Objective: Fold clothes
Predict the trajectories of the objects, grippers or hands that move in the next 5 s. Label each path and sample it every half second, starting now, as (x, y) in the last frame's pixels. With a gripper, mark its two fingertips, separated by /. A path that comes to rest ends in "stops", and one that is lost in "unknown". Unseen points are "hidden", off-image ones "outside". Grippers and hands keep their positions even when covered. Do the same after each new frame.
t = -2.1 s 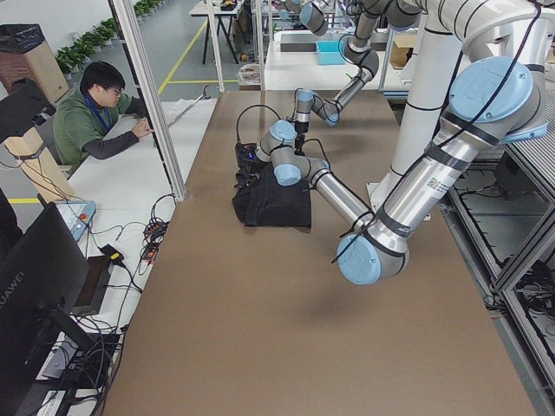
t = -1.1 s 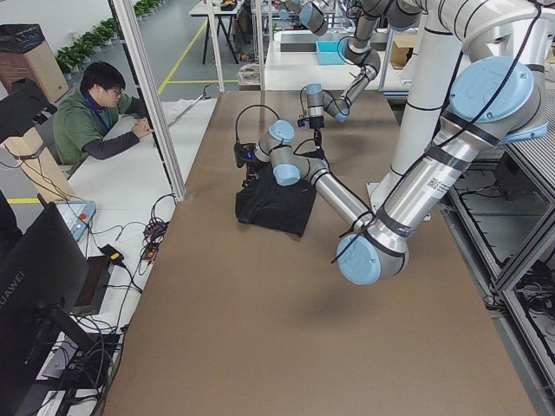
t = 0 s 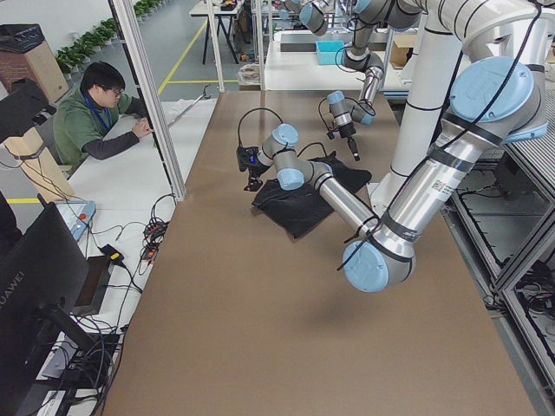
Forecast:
left gripper: (244, 189)/(254, 191) (267, 195)/(277, 197) (276, 209)/(285, 212) (284, 224)/(293, 226) (291, 237)/(301, 240) (297, 243)/(306, 247) (299, 241)/(309, 245) (302, 240)/(307, 242) (299, 234)/(302, 236) (291, 228)/(293, 230) (276, 226)/(279, 228)
right gripper: (356, 159)/(358, 161) (336, 155)/(337, 159) (331, 155)/(332, 158) (326, 154)/(327, 157) (322, 153)/(323, 156) stops

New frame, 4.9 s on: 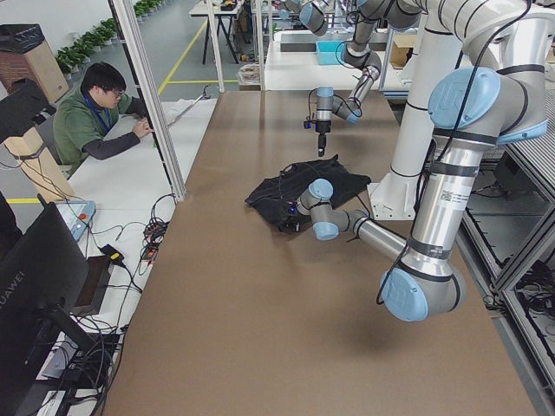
black garment: (306, 192) (298, 192) (290, 193) (283, 194) stops
left gripper: (280, 228)/(283, 230) (262, 220)/(264, 222) (243, 212)/(246, 213) (225, 204)/(227, 205) (222, 203)/(229, 202) (222, 204)/(233, 200) (224, 205)/(234, 201) stops
right gripper: (321, 153)/(321, 157) (320, 153)/(320, 157) (319, 153)/(319, 157) (318, 153)/(318, 157) (320, 155)/(321, 158) (323, 157)/(324, 161) (328, 161)/(332, 167) (333, 166)/(340, 173) (334, 170)/(342, 178) (334, 171)/(339, 177) (333, 170)/(337, 174)

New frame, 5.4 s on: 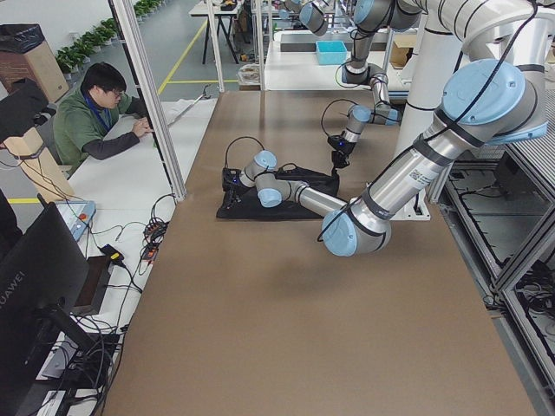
black garment: (282, 194) (285, 192) (287, 191) stops
left gripper: (226, 208)/(237, 204) (225, 209)/(235, 205) (223, 210)/(233, 206) (221, 210)/(232, 208) (220, 210)/(230, 209) (219, 209)/(229, 210) (219, 208)/(229, 209) (219, 206)/(230, 207) (219, 204)/(229, 206) (216, 204)/(227, 205) (214, 206)/(224, 207)
right gripper: (333, 170)/(335, 172) (334, 164)/(336, 166) (336, 159)/(338, 160) (337, 153)/(339, 154) (337, 150)/(339, 151) (337, 147)/(338, 148) (325, 146)/(326, 147) (310, 145)/(311, 147) (293, 146)/(294, 149) (274, 152)/(275, 155) (258, 157)/(259, 161)

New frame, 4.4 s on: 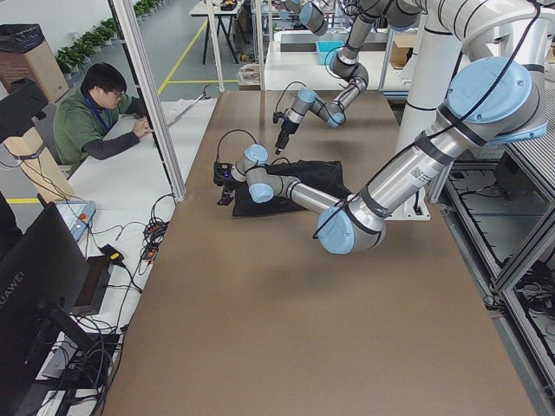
right gripper: (277, 151)/(277, 154) (260, 156)/(262, 160) (244, 162)/(246, 166) (239, 160)/(241, 163) (236, 158)/(238, 160) (233, 154)/(235, 156) (236, 150)/(238, 152) (251, 155)/(253, 158) (261, 163)/(262, 166) (262, 163)/(263, 166) (259, 156)/(260, 160)

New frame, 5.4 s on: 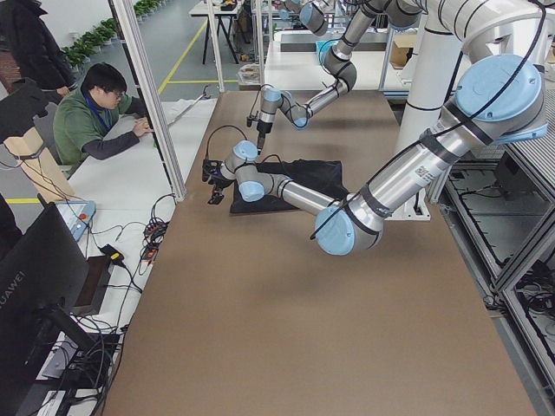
left gripper: (207, 203)/(218, 204) (207, 203)/(217, 204) (206, 203)/(217, 204) (206, 205)/(217, 205) (207, 205)/(217, 206) (208, 206)/(219, 207) (210, 206)/(220, 208) (212, 206)/(222, 208) (215, 206)/(224, 208) (224, 205)/(233, 207) (263, 202)/(272, 204)
right gripper: (258, 152)/(258, 155) (273, 146)/(274, 149) (287, 144)/(287, 148) (301, 146)/(299, 150) (314, 149)/(311, 153) (321, 156)/(320, 159) (329, 163)/(329, 166) (331, 167)/(331, 169) stops

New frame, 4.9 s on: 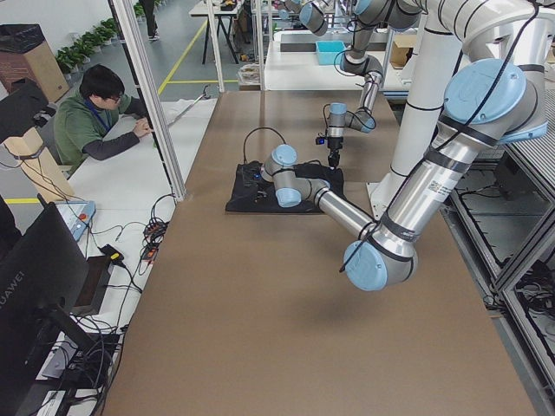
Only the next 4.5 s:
black garment: (289, 189) (289, 189) (289, 189) (289, 189) (289, 189) (289, 189) (295, 189) (302, 189) (296, 190) (291, 191)
left gripper: (254, 201)/(263, 203) (294, 205)/(302, 208) (334, 210)/(341, 212) (349, 212)/(355, 215) (349, 214)/(353, 216) (349, 208)/(351, 210) (354, 198)/(357, 200) (360, 188)/(362, 190) (340, 188)/(343, 189) (320, 187)/(323, 189)
right gripper: (332, 170)/(334, 171) (332, 168)/(334, 169) (333, 166)/(335, 167) (333, 166)/(335, 166) (333, 166)/(335, 166) (333, 166)/(335, 166) (342, 163)/(343, 164) (351, 159)/(353, 160) (338, 155)/(340, 156) (325, 150)/(327, 151)

